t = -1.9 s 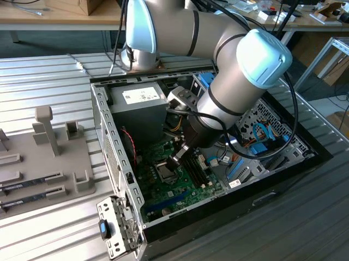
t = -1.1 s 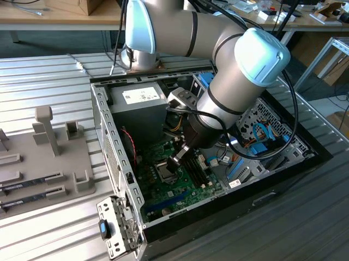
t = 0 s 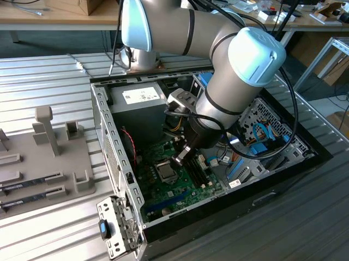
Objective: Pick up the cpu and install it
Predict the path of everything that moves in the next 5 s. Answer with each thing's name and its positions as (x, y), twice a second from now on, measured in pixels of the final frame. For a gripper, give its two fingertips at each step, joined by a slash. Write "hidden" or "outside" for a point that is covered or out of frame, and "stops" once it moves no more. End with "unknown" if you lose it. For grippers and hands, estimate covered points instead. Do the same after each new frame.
gripper: (182, 162)/(176, 169) (183, 165)/(176, 171) (183, 166)/(176, 171) (183, 166)/(176, 171) (184, 168)/(176, 172) (184, 167)/(176, 172) (183, 167)/(175, 171) (185, 169)/(176, 172) (183, 167)/(181, 168) stops

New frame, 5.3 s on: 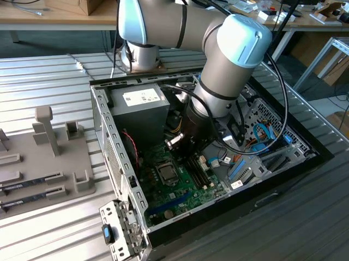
gripper: (182, 162)/(179, 163) (181, 159)/(179, 160) (180, 156)/(178, 157) (178, 153)/(176, 154) (178, 153)/(176, 154) (180, 152)/(174, 154) (181, 154)/(174, 156) (182, 158)/(175, 160) (183, 163)/(176, 165) (184, 167)/(177, 170) (184, 170)/(177, 173)

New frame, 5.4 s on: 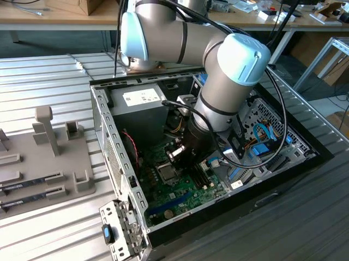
gripper: (185, 173)/(179, 175) (184, 174)/(182, 174) (185, 170)/(183, 171) (183, 165)/(181, 166) (180, 159)/(178, 159) (180, 161)/(178, 161) (184, 168)/(182, 169) (183, 170)/(182, 170) (182, 172)/(182, 172) (184, 176)/(184, 176) (186, 180)/(186, 180)

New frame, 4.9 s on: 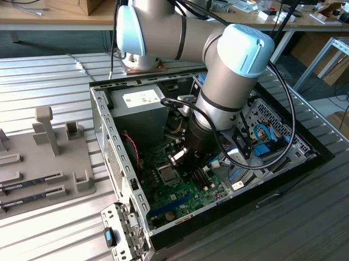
gripper: (185, 179)/(185, 179) (187, 183)/(187, 183) (186, 185)/(186, 185) (186, 186)/(186, 186) (188, 188)/(188, 188) (189, 188)/(189, 188) (189, 186)/(189, 186) (189, 186)/(189, 186) (188, 185)/(188, 185) stops

